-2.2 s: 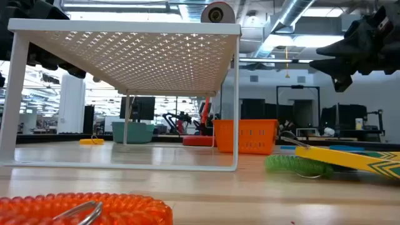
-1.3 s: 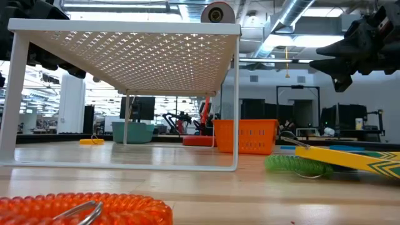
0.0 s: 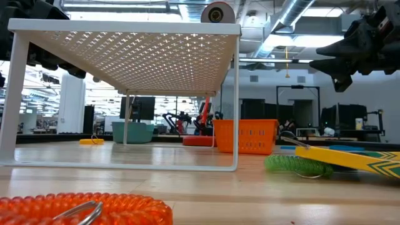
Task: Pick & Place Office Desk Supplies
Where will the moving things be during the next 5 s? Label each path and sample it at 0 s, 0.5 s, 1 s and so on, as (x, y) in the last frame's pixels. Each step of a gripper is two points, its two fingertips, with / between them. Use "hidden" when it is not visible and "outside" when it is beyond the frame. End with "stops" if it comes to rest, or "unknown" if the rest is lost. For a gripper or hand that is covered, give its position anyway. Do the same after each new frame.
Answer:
robot's left gripper: (103, 62)/(99, 59) (106, 28)/(103, 23) outside outside outside outside outside stops
robot's right gripper: (316, 53)/(310, 65) (311, 37)/(307, 50) outside/(337, 7) outside/(329, 18) (301, 58)/(289, 81) (314, 46)/(294, 76) (317, 86)/(296, 120) (312, 83)/(291, 120) (311, 75)/(291, 114) (305, 85)/(291, 119) (306, 119)/(294, 141)

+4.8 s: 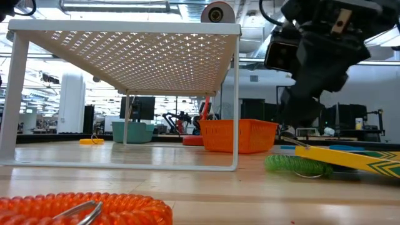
yellow crayon box: (356, 162) (356, 162) (365, 161) (359, 103) (330, 51) (266, 11) hidden hidden hidden (176, 11) (152, 29)
green coil keychain: (299, 166) (299, 166) (303, 166) (305, 167) stops
robot's left gripper: outside outside outside outside outside outside outside outside outside outside (135, 36)/(136, 36)
robot's right gripper: (298, 99)/(288, 122) (305, 131)/(291, 154) (303, 135)/(294, 150) (309, 75)/(309, 76) outside outside outside outside outside outside outside

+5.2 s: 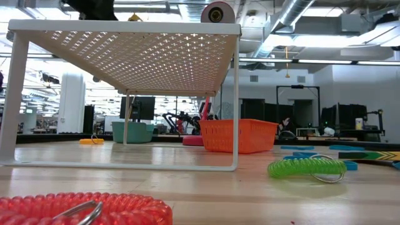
yellow crayon box: (136, 41) (130, 80) (128, 103) (127, 113) hidden hidden hidden hidden hidden hidden hidden
robot's left gripper: (128, 41)/(129, 41) (133, 82)/(133, 82) (127, 104)/(129, 104) (122, 109)/(124, 108) (123, 103)/(127, 101) (128, 85)/(132, 81) (76, 77)/(76, 70) (6, 91)/outside outside outside outside

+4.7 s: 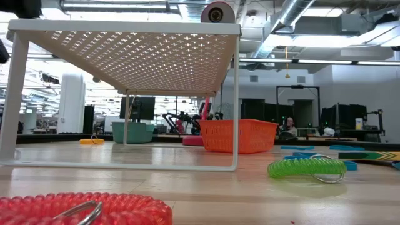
robot's left gripper: outside outside outside outside outside outside outside outside outside outside (2, 51)/(2, 51)

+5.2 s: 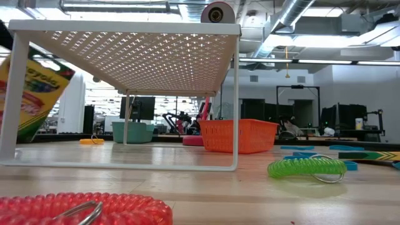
yellow crayon box: (28, 96) (66, 94) (86, 89) (98, 78) (107, 80) (118, 96) (130, 111) (129, 117) hidden hidden hidden
robot's left gripper: (26, 52)/(26, 52) (72, 62)/(72, 62) (91, 61)/(91, 61) (100, 51)/(100, 51) (117, 46)/(117, 46) (130, 69)/(130, 69) (128, 98)/(128, 98) (125, 104)/(126, 104) (124, 101)/(131, 102) (132, 84)/(139, 83) (138, 40)/(135, 30)

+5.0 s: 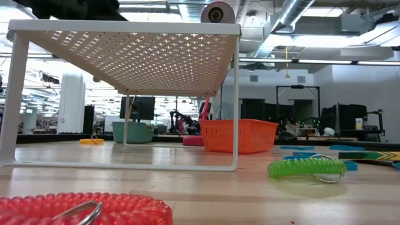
yellow crayon box: (375, 156) (375, 156) (375, 156) (375, 156) (375, 156) (375, 156) (375, 156) (376, 156) (376, 153) (374, 141) (366, 133)
robot's left gripper: (138, 40)/(135, 30) outside outside outside outside outside outside outside outside outside outside
robot's right gripper: outside (278, 5)/(278, 18) outside/(352, 3) outside outside outside outside outside outside outside (399, 103)/(399, 103)

